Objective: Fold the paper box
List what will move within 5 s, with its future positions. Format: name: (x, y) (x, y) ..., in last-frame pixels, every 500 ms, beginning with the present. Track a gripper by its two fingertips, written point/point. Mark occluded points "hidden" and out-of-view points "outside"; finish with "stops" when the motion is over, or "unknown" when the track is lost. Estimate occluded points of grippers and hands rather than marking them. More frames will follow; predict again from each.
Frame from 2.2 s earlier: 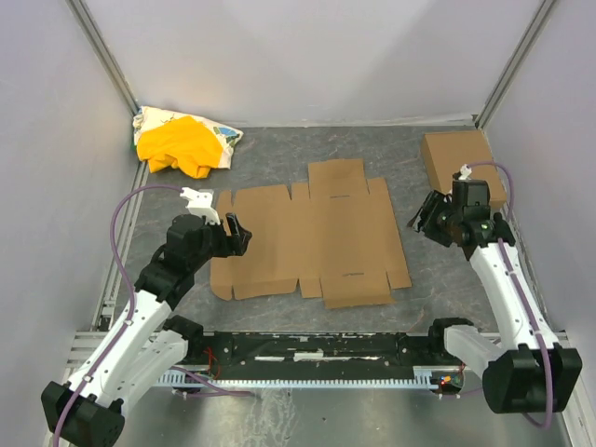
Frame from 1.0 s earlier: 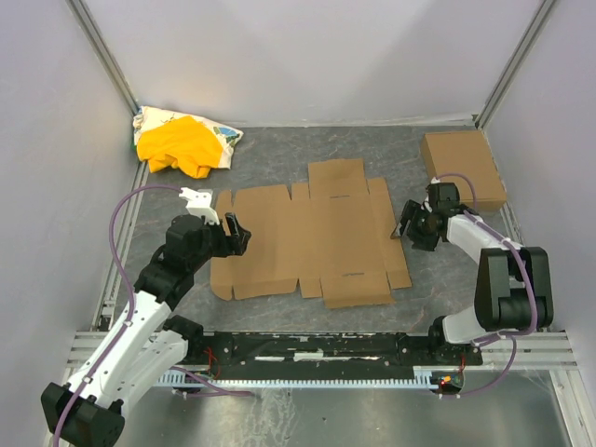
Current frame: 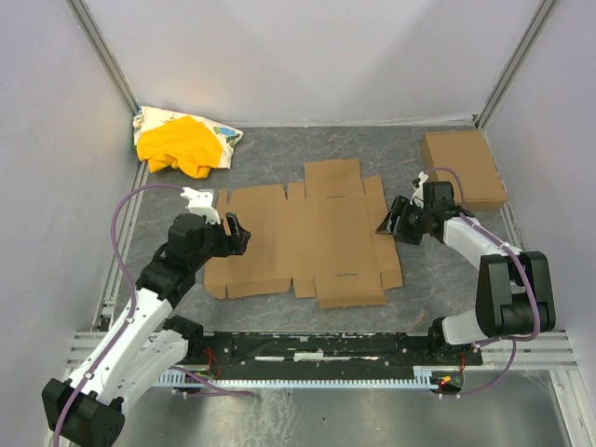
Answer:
flat brown cardboard box blank: (306, 237) (306, 237) (306, 237) (306, 237) (306, 237) (306, 238) (300, 237) (288, 235) stops
robot's left gripper: (224, 233)/(248, 233) (224, 233)/(248, 233) (224, 233)/(248, 233) (226, 230)/(250, 230) (254, 219)/(268, 213) (254, 242)/(267, 235) (252, 254)/(263, 248) (265, 274)/(277, 269) (263, 251)/(276, 245) (256, 264)/(269, 259) (258, 263)/(270, 258)
robot's right gripper: (377, 230)/(394, 238) (381, 230)/(399, 237) (381, 236)/(401, 243) (374, 234)/(396, 237) (343, 262)/(353, 262) (330, 288)/(338, 287) (335, 273)/(343, 273) (347, 225)/(357, 226) (315, 282)/(332, 285) (309, 274)/(324, 283) (305, 263)/(321, 273)

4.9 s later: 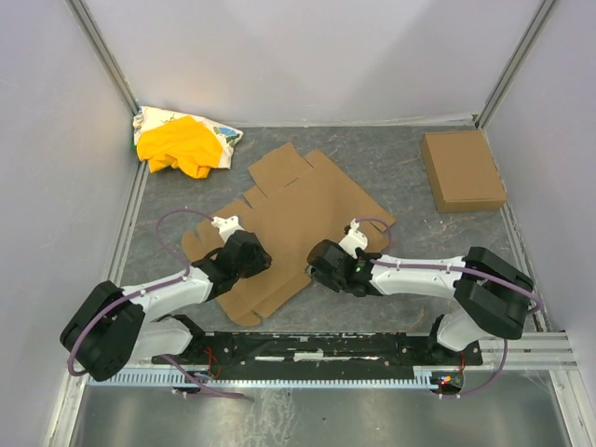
flat brown cardboard box blank: (288, 233) (287, 229) (290, 225) (292, 224) (292, 227) (292, 229) (308, 239) (322, 249) (317, 251) stops
robot's left gripper: (257, 263)/(270, 258) (262, 261)/(274, 256) (272, 259)/(284, 255) (277, 262)/(292, 258) (249, 238)/(269, 232) (236, 243)/(257, 237) (236, 249)/(259, 243) (236, 243)/(258, 233) (253, 244)/(272, 236) (246, 243)/(266, 234) (243, 243)/(264, 234)
robot's right gripper: (308, 267)/(323, 277) (296, 251)/(313, 260) (302, 242)/(320, 249) (314, 242)/(333, 243) (329, 236)/(351, 239) (329, 245)/(339, 246) (356, 237)/(357, 237) (370, 247)/(371, 247) (361, 246)/(362, 246) stops

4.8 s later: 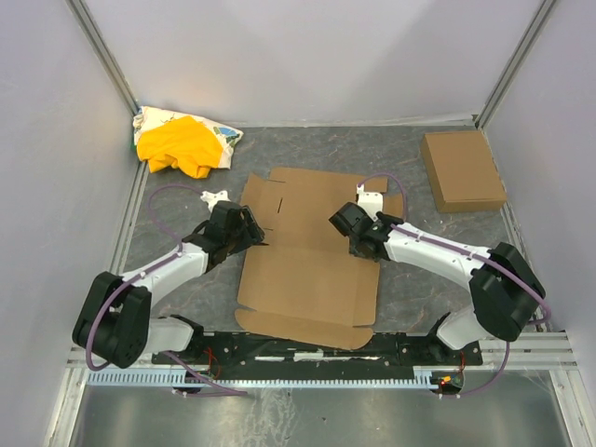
flat brown cardboard box blank: (317, 252) (314, 252) (311, 252) (309, 251) stops
robot's left gripper: (242, 242)/(262, 233) (249, 234)/(268, 225) (264, 235)/(283, 229) (274, 236)/(293, 232) (272, 238)/(292, 235) (272, 239)/(292, 235) (272, 239)/(291, 235) (272, 239)/(291, 235) (265, 230)/(289, 227) (247, 198)/(275, 194) (220, 180)/(245, 171)
robot's right gripper: (363, 247)/(364, 247) (360, 247)/(361, 248) (355, 251)/(356, 251) (354, 253)/(355, 253) (351, 250)/(352, 250) (339, 249)/(351, 248) (335, 238)/(348, 237) (331, 244)/(344, 242) (333, 233)/(347, 232) (366, 207)/(391, 209) (387, 189)/(408, 195)

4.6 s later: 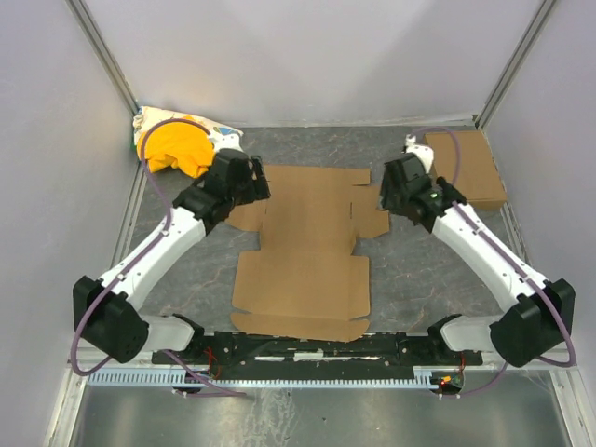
flat brown cardboard box blank: (304, 250) (304, 250) (304, 250) (305, 247) (309, 239) (316, 241) (314, 249) (312, 255) (314, 255) (315, 254) (321, 254)
robot's left gripper: (237, 191)/(265, 185) (227, 186)/(250, 179) (230, 191)/(252, 184) (229, 183)/(251, 176) (251, 152)/(274, 148) (275, 137)/(299, 147) (282, 134)/(303, 151) (297, 151)/(312, 172) (295, 164)/(308, 186) (307, 181)/(307, 181) (310, 185)/(310, 185)
robot's right gripper: (385, 200)/(409, 206) (379, 191)/(400, 196) (374, 198)/(390, 202) (378, 196)/(378, 196) (374, 187)/(374, 187) (380, 192)/(380, 192) (384, 213)/(384, 213) (387, 211)/(387, 211) (386, 211)/(386, 211) (384, 212)/(386, 212) (380, 206)/(395, 203)

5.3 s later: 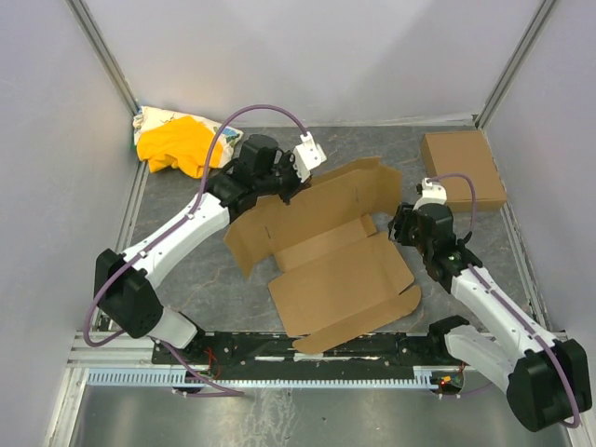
flat brown cardboard box blank: (325, 253) (325, 253) (326, 254) (326, 255) (327, 256) (328, 256) (336, 259) (341, 262) stops
robot's left gripper: (310, 184)/(310, 184) (311, 186)/(311, 186) (315, 191)/(315, 191) (316, 192)/(316, 192) (317, 194)/(318, 194) (316, 190)/(319, 195) (287, 165)/(306, 180) (262, 171)/(284, 185) (259, 183)/(282, 201) (271, 196)/(280, 204) (290, 190)/(294, 192)
robot's right gripper: (389, 222)/(407, 224) (383, 200)/(401, 199) (365, 166)/(383, 157) (364, 182)/(376, 175) (355, 182)/(362, 181) (361, 182)/(363, 182) (378, 183)/(378, 183) (390, 188)/(390, 188) (391, 192)/(391, 192) stops

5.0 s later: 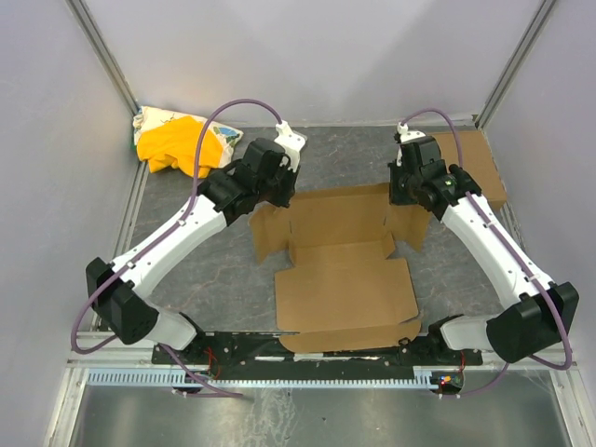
robot's left gripper: (290, 191)/(295, 193) (278, 193)/(289, 197) (262, 199)/(272, 203) (283, 206)/(292, 209) (288, 207)/(298, 207) (278, 200)/(284, 197) (278, 197)/(284, 194) (258, 199)/(264, 195) (272, 210)/(276, 208) (284, 209)/(288, 207) (289, 204)/(294, 202)

